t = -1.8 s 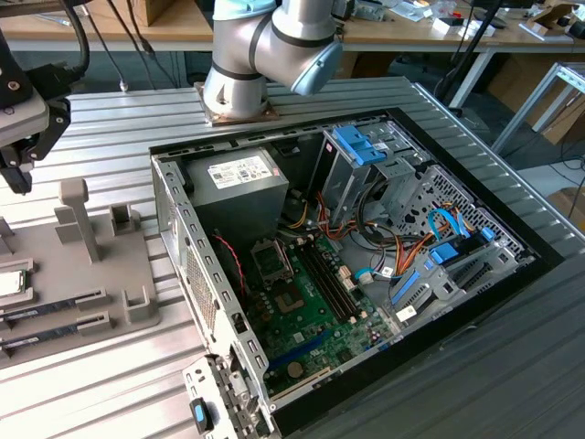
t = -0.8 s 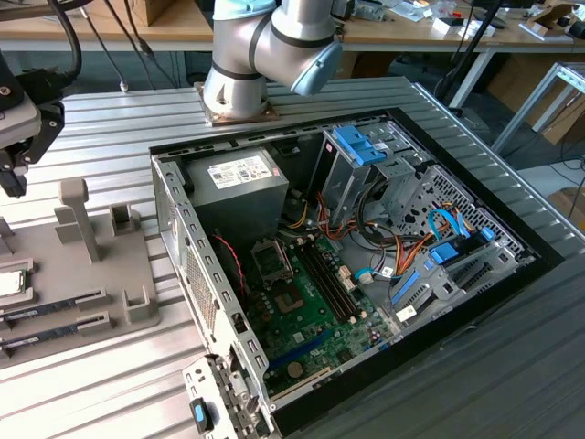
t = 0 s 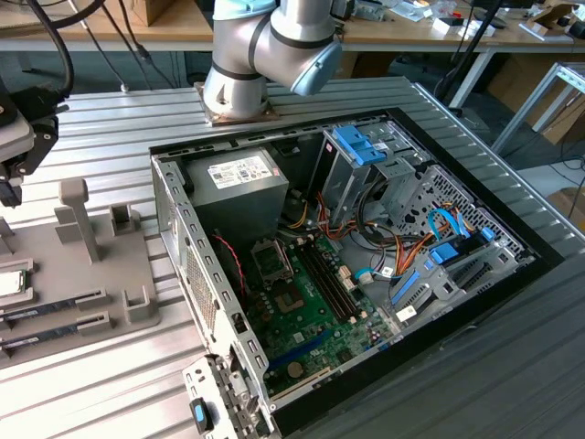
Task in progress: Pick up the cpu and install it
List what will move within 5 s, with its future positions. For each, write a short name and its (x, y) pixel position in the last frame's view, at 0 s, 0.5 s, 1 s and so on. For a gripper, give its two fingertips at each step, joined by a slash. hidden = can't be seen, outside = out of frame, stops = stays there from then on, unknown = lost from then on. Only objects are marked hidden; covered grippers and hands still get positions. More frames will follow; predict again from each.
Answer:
gripper: (14, 198)/(14, 199) (12, 200)/(11, 201) (6, 203)/(5, 204) (7, 206)/(6, 206) outside outside (0, 216)/outside outside outside outside outside

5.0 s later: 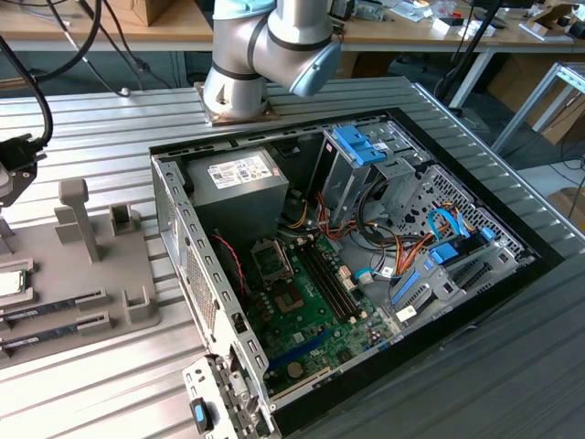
gripper: outside outside outside outside outside outside outside outside (1, 237)/outside (6, 236)/outside (13, 234)/outside

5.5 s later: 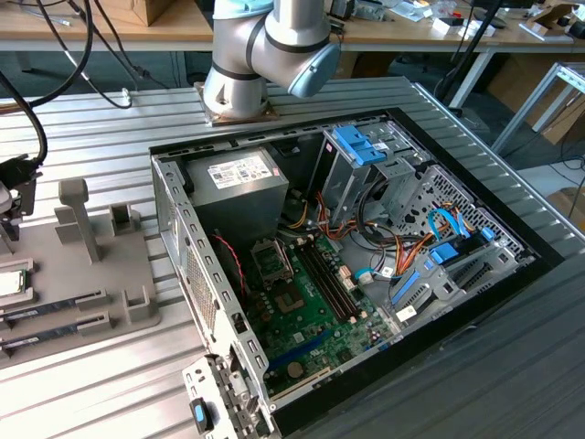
gripper: (13, 235)/outside (14, 236)/outside (15, 239)/outside (15, 241)/outside (16, 243)/outside (17, 244)/outside (18, 245)/outside stops

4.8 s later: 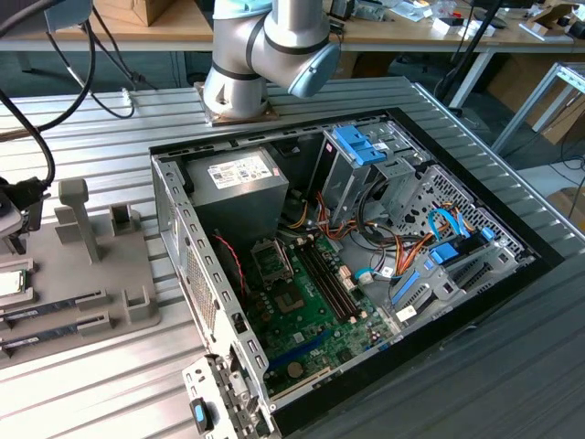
gripper: (20, 249)/outside (21, 250)/outside (21, 251)/outside (22, 252)/outside (23, 253)/outside (24, 255)/outside (25, 257)/outside stops

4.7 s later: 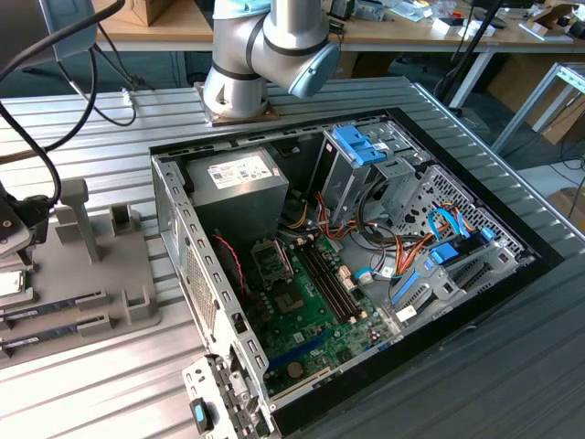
gripper: (26, 260)/outside (26, 261)/outside (27, 262)/outside (28, 264)/outside (28, 266)/outside (28, 269)/outside (28, 274)/outside (29, 276)/outside (29, 278)/outside stops

